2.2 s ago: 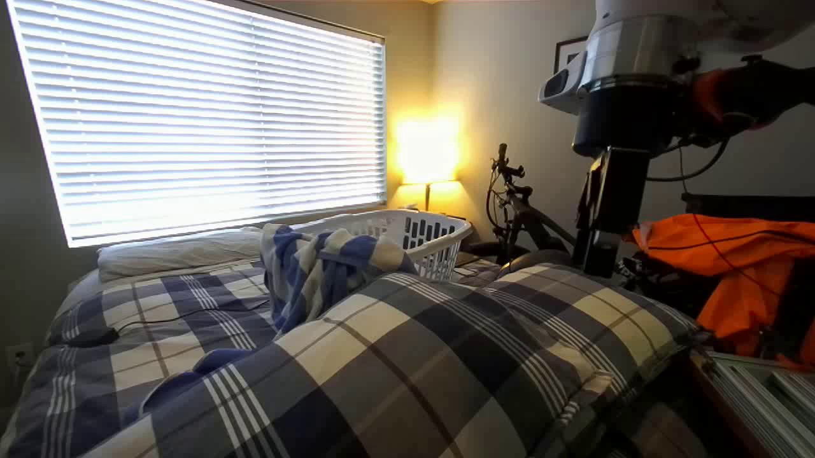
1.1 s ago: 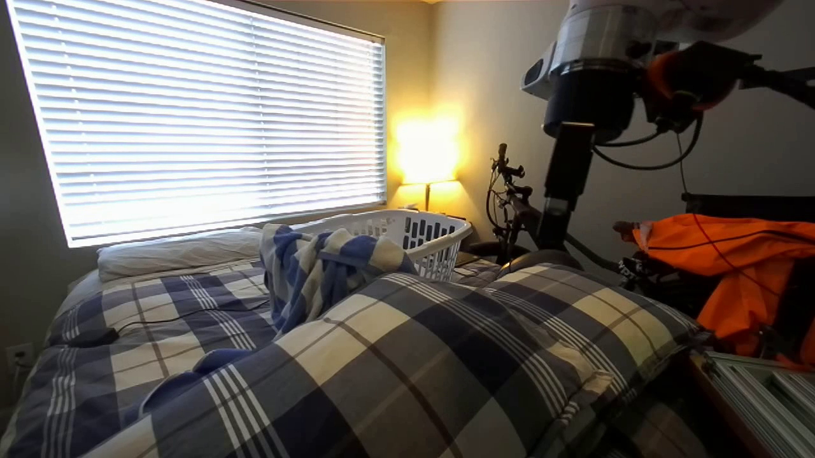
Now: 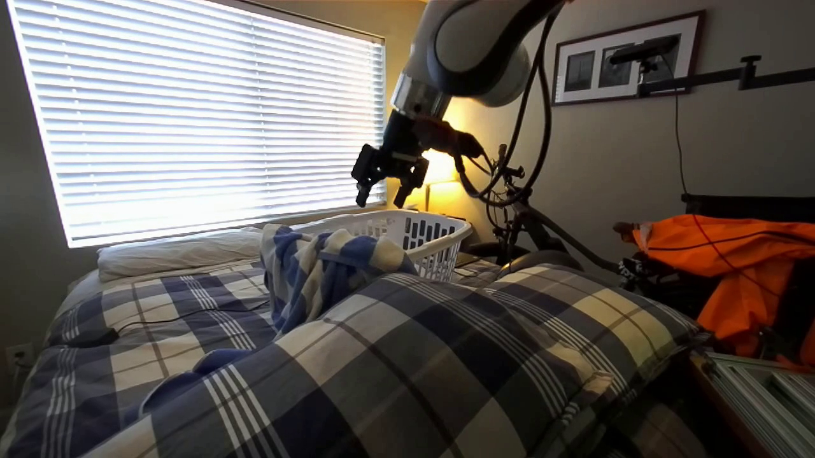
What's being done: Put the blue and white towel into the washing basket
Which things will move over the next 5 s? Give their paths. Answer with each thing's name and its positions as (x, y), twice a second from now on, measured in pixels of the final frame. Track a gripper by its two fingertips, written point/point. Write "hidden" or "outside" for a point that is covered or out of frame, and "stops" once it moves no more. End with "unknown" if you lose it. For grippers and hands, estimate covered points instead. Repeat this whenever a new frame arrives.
blue and white striped towel: (311, 290) (311, 290) (311, 290) (311, 290) (311, 290) (311, 289) (311, 286) (317, 277) (319, 250) stops
gripper: (397, 206)/(362, 205) (400, 224)/(369, 233) (394, 229)/(363, 240) (390, 234)/(361, 247) (373, 240)/(348, 258) (363, 245)/(347, 261) (359, 238)/(353, 243) (363, 209)/(357, 212) (357, 133)/(350, 132) (374, 99)/(368, 96) (399, 121)/(394, 118)

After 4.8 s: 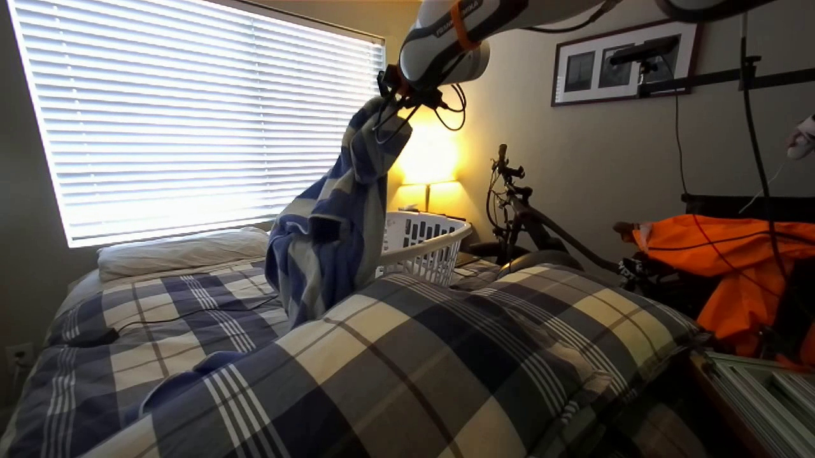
blue and white striped towel: (321, 243) (321, 248) (321, 254) (321, 261) (318, 281) (309, 291) stops
gripper: (392, 111)/(387, 109) (395, 118)/(389, 116) (395, 123)/(390, 120) (391, 148)/(385, 146) (405, 168)/(390, 167) (413, 150)/(383, 153) (390, 151)/(359, 157) (391, 152)/(361, 159) (383, 163)/(352, 171) (383, 227)/(345, 242) (382, 259)/(343, 272)

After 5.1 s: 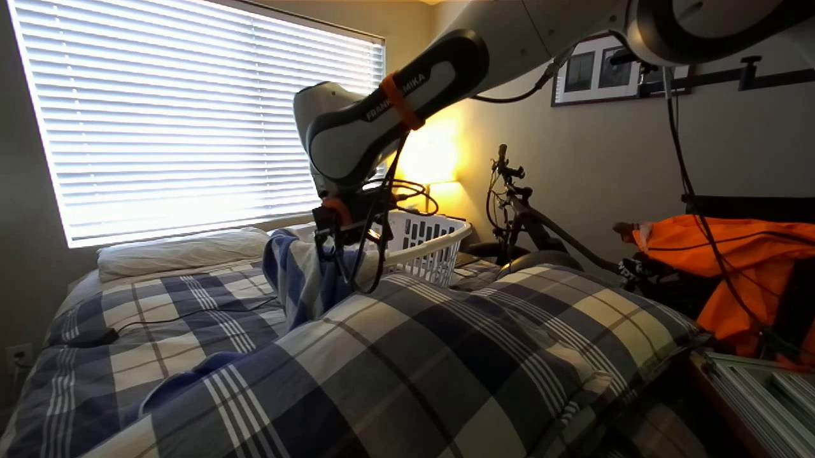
blue and white striped towel: (309, 291) (309, 291) (309, 291) (309, 293) (309, 294) (309, 296) (307, 292) (318, 272) (331, 250) (343, 229) (350, 229)
gripper: (382, 259)/(342, 272) (381, 259)/(341, 272) (367, 276)/(325, 285) (348, 296)/(305, 301) (335, 305)/(293, 308) (328, 309)/(302, 311) (318, 299)/(312, 299) (300, 235)/(295, 235) (323, 159)/(319, 157) (373, 126)/(369, 123) (395, 125)/(393, 123)

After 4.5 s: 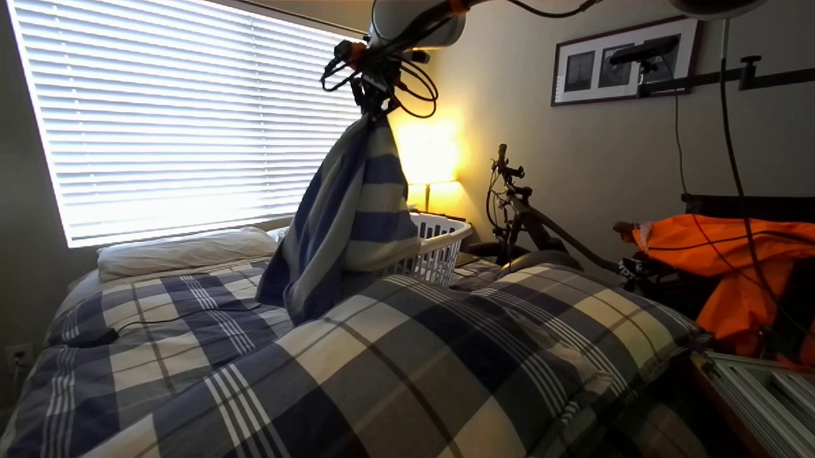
blue and white striped towel: (343, 229) (349, 229) (356, 229) (358, 239) (352, 249) (346, 259) (341, 267) stops
gripper: (370, 127)/(366, 124) (396, 125)/(393, 123) (393, 127)/(390, 124) (389, 151)/(387, 149) (392, 180)/(390, 177) (394, 199)/(390, 194) (401, 182)/(384, 173) (393, 171)/(362, 164) (390, 176)/(356, 173) (377, 190)/(340, 189) (360, 244)/(317, 251)

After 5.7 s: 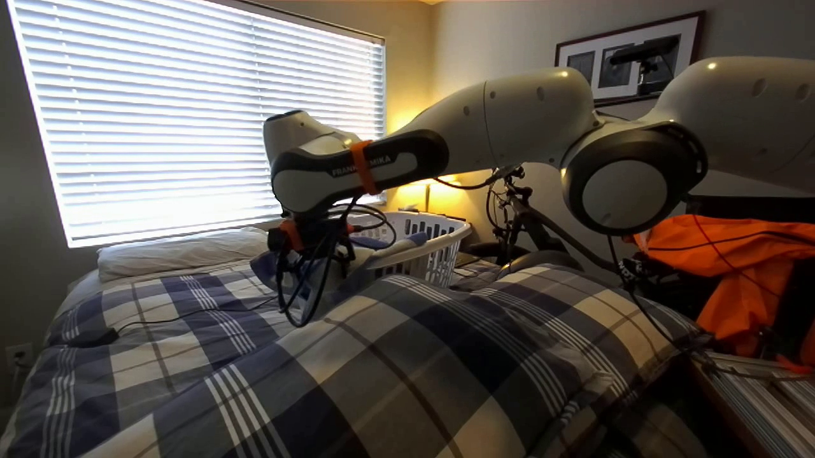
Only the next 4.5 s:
blue and white striped towel: (341, 267) (341, 267) (340, 267) (350, 255) (362, 240) (374, 227) (381, 248) (374, 264) stops
gripper: (345, 276)/(305, 283) (332, 281)/(296, 289) (330, 282)/(317, 287) (323, 241)/(319, 242) (346, 161)/(343, 161) (404, 151)/(401, 150) (427, 166)/(420, 165) (393, 167)/(368, 163) (349, 180)/(309, 178) (340, 193)/(294, 195)

